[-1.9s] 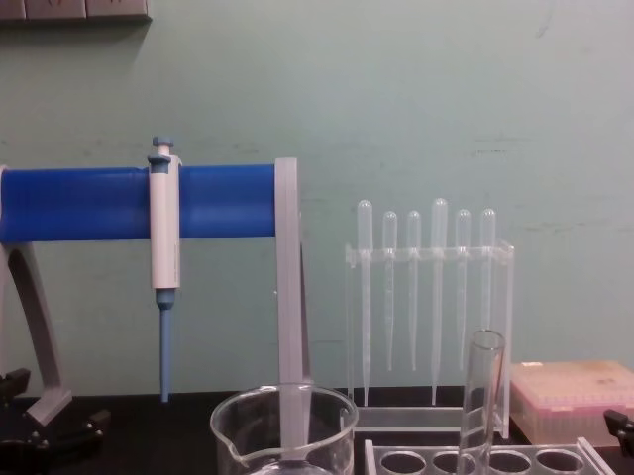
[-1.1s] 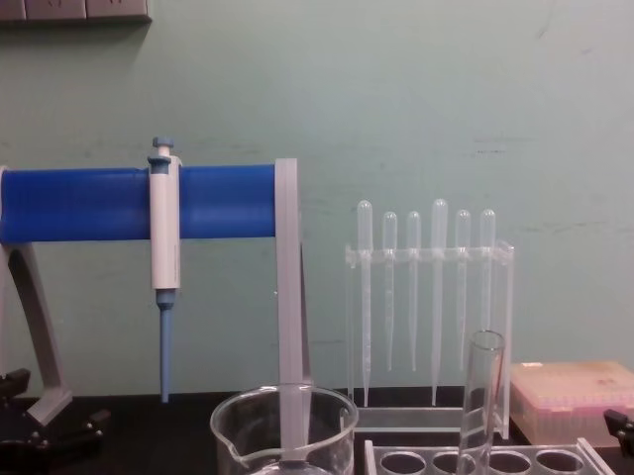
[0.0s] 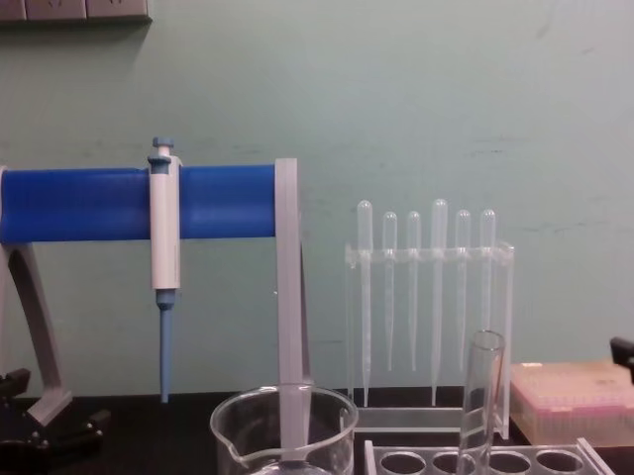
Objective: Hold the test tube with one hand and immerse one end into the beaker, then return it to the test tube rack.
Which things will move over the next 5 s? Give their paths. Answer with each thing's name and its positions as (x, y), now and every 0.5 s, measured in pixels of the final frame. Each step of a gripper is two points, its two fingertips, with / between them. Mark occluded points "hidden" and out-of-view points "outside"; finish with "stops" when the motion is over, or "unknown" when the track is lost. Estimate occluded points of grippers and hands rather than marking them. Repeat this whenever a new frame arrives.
glass test tube: (475, 451) (475, 451) (475, 451) (475, 451) (475, 451) (475, 451) (475, 451) (474, 452) (478, 441) (488, 338) (490, 257)
robot's right gripper: (621, 352)/outside outside outside/(628, 382) outside/(548, 385) (484, 461)/(497, 374) (467, 450)/(484, 365) (468, 432)/(479, 379) (477, 414)/(481, 393) (486, 396)/(490, 377) (494, 275)/(500, 264) (496, 181)/(501, 174)

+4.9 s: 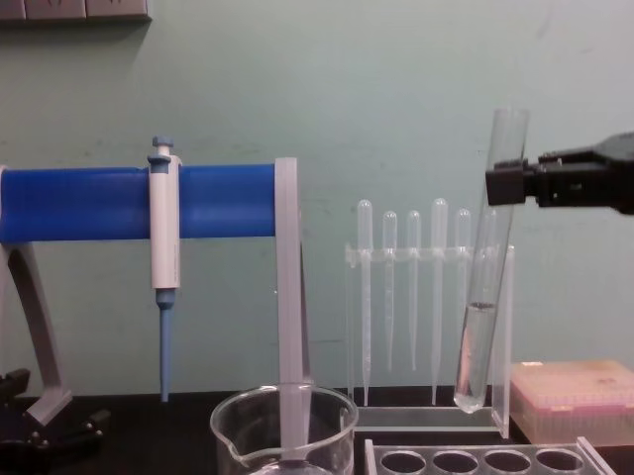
glass test tube: (490, 261) (488, 242) stops
robot's right gripper: (496, 191)/(501, 183) (493, 171)/(497, 163) stops

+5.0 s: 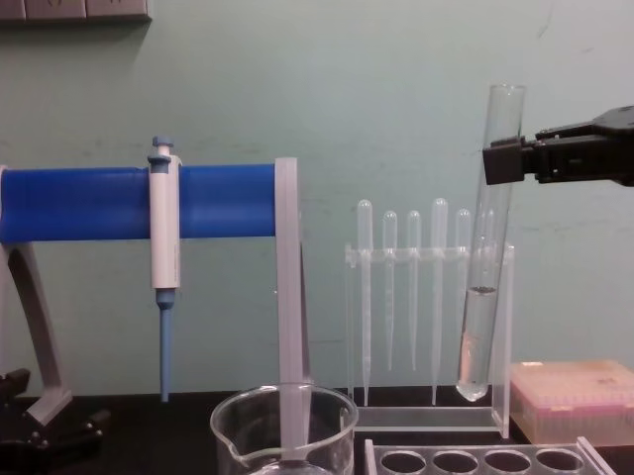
glass test tube: (489, 243) (473, 229) (456, 215) (403, 205) (310, 222) (285, 308) (288, 370) (292, 405) (295, 416) (295, 421) (295, 422)
robot's right gripper: (494, 171)/(498, 164) (494, 171)/(498, 164) (491, 166)/(495, 159) (399, 121)/(405, 114) (302, 151)/(311, 143) (278, 249)/(288, 239) (281, 317)/(291, 305) (283, 354)/(294, 341) (289, 368)/(299, 355) stops

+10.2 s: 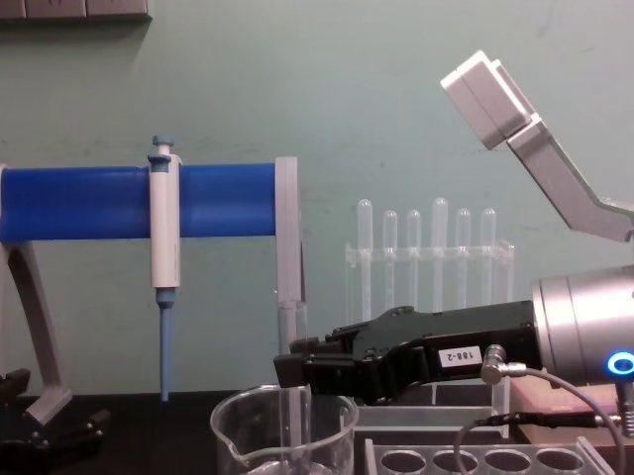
glass test tube: (295, 421) (295, 421) (295, 421) (295, 421) (295, 421) (295, 421) (295, 421) (284, 392) (282, 284) (334, 213) (437, 226)
robot's right gripper: (287, 371)/(298, 359) (287, 371)/(298, 359) (287, 371)/(298, 359) (287, 371)/(298, 359) (287, 371)/(298, 359) (287, 371)/(298, 359) (287, 371)/(298, 359) (277, 341)/(288, 329) (271, 216)/(282, 207) (331, 128)/(341, 122) (454, 155)/(460, 147)

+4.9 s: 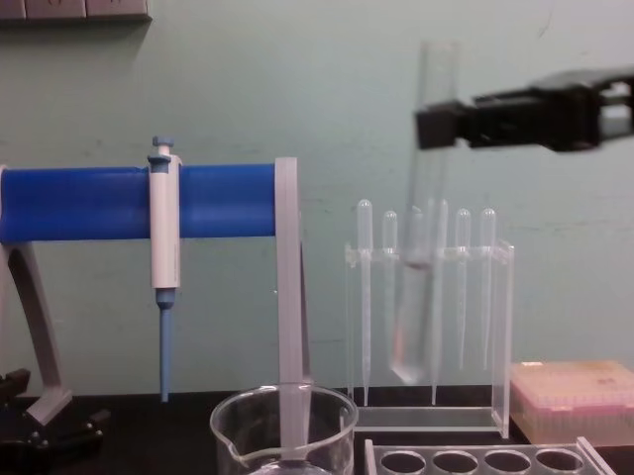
glass test tube: (424, 213) (490, 280) (485, 319) (478, 339) (471, 359) (474, 384) (476, 417) (482, 432) (488, 443) (485, 448) (482, 451)
robot's right gripper: (431, 138)/(438, 132) (493, 207)/(499, 197) (487, 254)/(494, 242) (475, 278)/(482, 265) (470, 295)/(478, 282) (472, 324)/(480, 311) (475, 366)/(483, 352) (474, 375)/(483, 360) (462, 355)/(487, 319) (523, 202)/(591, 177) (604, 287)/outside

